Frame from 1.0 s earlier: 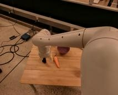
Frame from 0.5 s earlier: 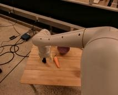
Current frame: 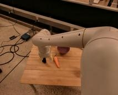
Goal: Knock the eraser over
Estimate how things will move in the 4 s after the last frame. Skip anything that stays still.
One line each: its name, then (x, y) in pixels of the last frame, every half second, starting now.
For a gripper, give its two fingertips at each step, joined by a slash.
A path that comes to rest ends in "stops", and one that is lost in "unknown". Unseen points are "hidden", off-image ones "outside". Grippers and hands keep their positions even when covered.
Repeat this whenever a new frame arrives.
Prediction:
black eraser: (44, 58) (44, 58) (44, 58) (44, 58) (44, 58) (44, 58) (44, 58) (44, 58) (47, 57)
robot's right gripper: (41, 63)/(53, 62) (41, 63)/(53, 62) (41, 63)/(53, 62) (41, 63)/(53, 62) (43, 64)/(54, 62) (45, 65)/(55, 62) (43, 63)/(52, 59) (44, 60)/(54, 57) (46, 57)/(56, 55)

